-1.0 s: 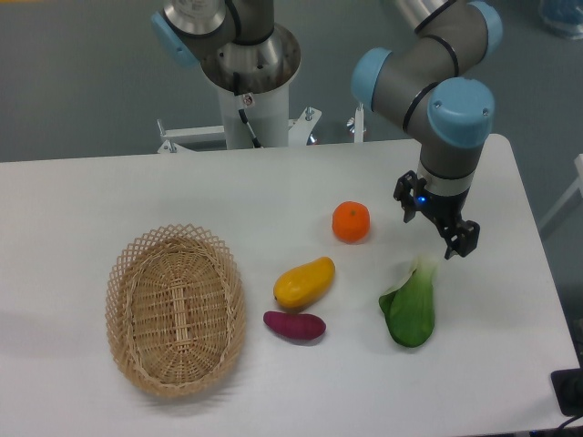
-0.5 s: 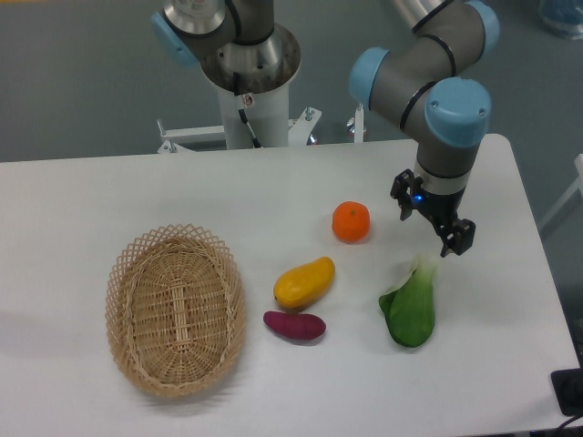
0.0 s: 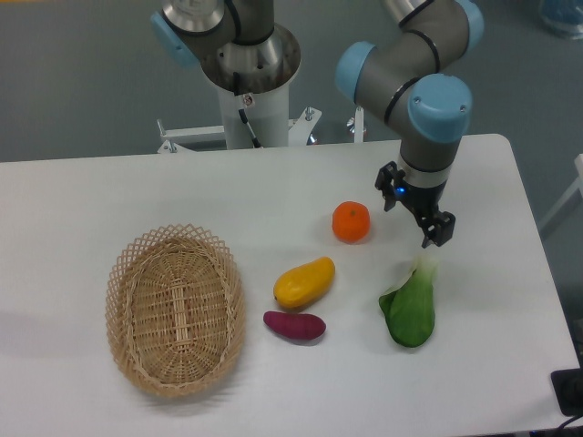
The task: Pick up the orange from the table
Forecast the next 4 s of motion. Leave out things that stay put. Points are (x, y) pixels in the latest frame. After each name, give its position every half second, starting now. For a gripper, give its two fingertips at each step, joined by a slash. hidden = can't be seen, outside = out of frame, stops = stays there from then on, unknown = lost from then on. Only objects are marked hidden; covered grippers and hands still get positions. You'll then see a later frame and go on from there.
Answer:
orange: (351, 222) (351, 222) (351, 222) (351, 222) (363, 224) (376, 227) (389, 225) (402, 220) (415, 216)
gripper: (425, 242)/(390, 208) (388, 231)/(358, 197) (368, 230)/(341, 195) (364, 234)/(338, 200) (362, 233)/(344, 209) (378, 232)/(363, 215) (416, 227)/(398, 210) (427, 223)/(408, 205) (427, 222)/(408, 204)

